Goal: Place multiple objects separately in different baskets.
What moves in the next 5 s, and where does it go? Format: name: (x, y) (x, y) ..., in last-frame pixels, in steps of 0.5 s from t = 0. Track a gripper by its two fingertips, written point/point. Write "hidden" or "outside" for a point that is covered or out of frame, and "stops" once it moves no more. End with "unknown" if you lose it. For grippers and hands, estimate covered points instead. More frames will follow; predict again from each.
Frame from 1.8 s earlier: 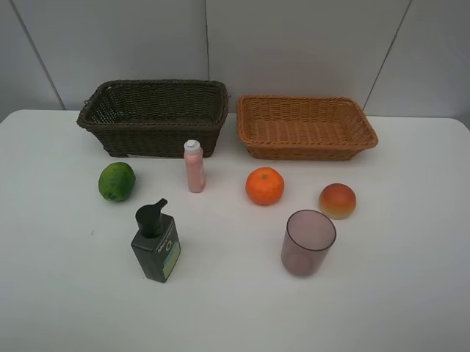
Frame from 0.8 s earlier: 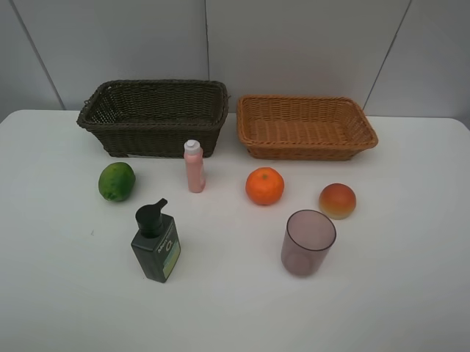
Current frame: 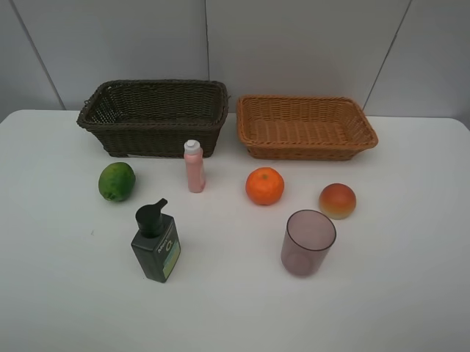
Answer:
round red-and-tan bun: (337, 201) (337, 201) (337, 201) (337, 201) (337, 201) (337, 201) (336, 201) (340, 193) (336, 156) (316, 118) (299, 118)
right gripper: outside outside (388, 156)/(454, 161) (321, 177)/(376, 185) (312, 190)/(366, 198) (309, 203)/(361, 211) (315, 205)/(353, 211) (320, 199)/(357, 203) (316, 164)/(355, 162) (298, 125)/(334, 120) (283, 122)/(315, 118)

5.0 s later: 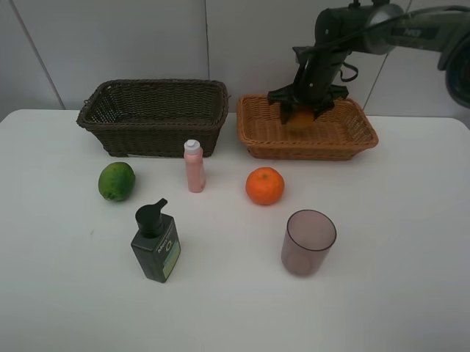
round red-and-tan bun: (300, 118) (292, 116) (289, 114) hidden hidden hidden hidden hidden hidden hidden (289, 114)
orange: (264, 186) (264, 186) (264, 186) (264, 186) (264, 186) (264, 186) (262, 186) (265, 185) (289, 156) (318, 122) (326, 118)
right gripper: (283, 122)/(315, 119) (273, 116)/(316, 112) (260, 130)/(311, 129) (243, 160)/(298, 163) (236, 176)/(289, 181) (234, 187)/(285, 191) (238, 190)/(282, 194) (244, 191)/(285, 190) (267, 164)/(309, 158) (295, 131)/(337, 125) (307, 122)/(345, 121)

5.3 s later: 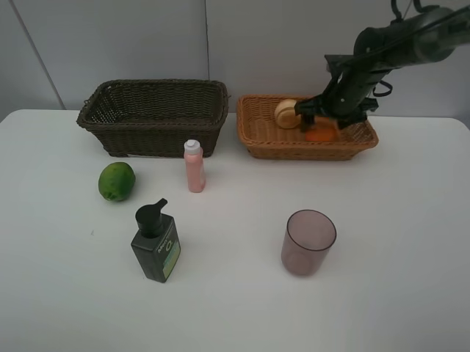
translucent purple cup: (308, 243) (308, 243) (308, 243) (308, 243) (308, 243) (308, 243) (309, 246) (310, 245) (309, 240) (314, 236) (316, 228)
right gripper: (304, 131)/(341, 129) (310, 115)/(357, 111) (330, 180)/(367, 151) (319, 222)/(349, 207) (307, 236)/(334, 224) (304, 243)/(328, 235) (302, 247)/(323, 247) (301, 248)/(317, 247) (300, 247)/(310, 240) (301, 244)/(310, 236) (301, 234)/(309, 225)

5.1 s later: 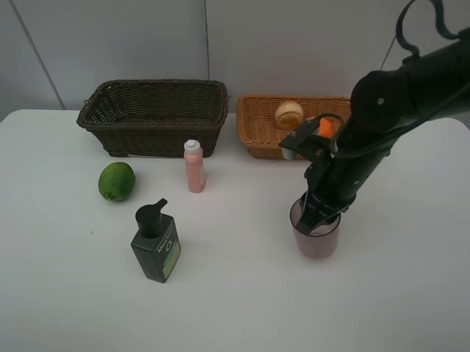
translucent purple cup: (316, 227) (266, 155) (216, 84) (186, 75) (177, 95) (154, 112) (124, 118) stops
right gripper: (300, 232)/(309, 224) (248, 153)/(257, 150) (196, 74)/(206, 76) (166, 69)/(174, 68) (161, 95)/(166, 90) (167, 107)/(161, 93) (176, 96)/(164, 80) (299, 120)/(339, 118) (426, 115)/(449, 117) outside outside

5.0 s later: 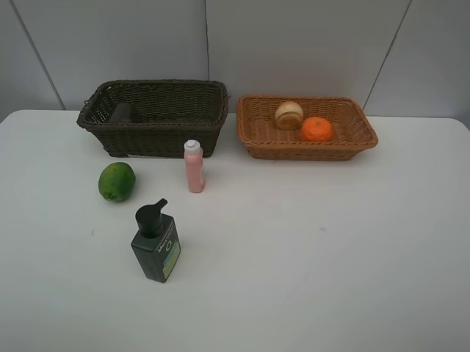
left gripper: outside outside outside outside outside (3, 103)/(26, 109) (83, 111)/(137, 119) (160, 118)/(207, 117) (177, 146)/(223, 144) (171, 155)/(217, 154) (177, 162)/(214, 161)

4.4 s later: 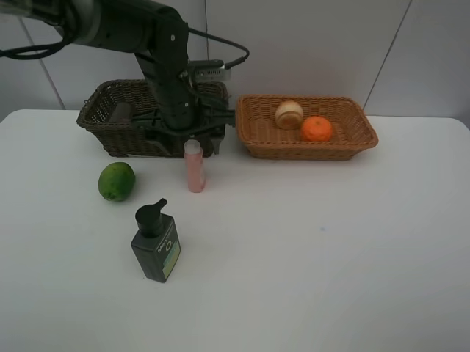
pink bottle with white cap: (195, 166) (195, 166) (195, 167) (196, 167) (191, 133) (182, 93) (160, 56) (171, 104) (179, 107) (166, 117) (164, 118)
left gripper: (170, 155)/(217, 153) (176, 161)/(214, 160) (182, 166)/(211, 166) (185, 166)/(207, 166) (179, 130)/(202, 131) (169, 89)/(194, 90) (148, 53)/(170, 55) (161, 99)/(180, 101) (160, 102)/(194, 102) (143, 88)/(185, 87) (97, 122)/(145, 123)

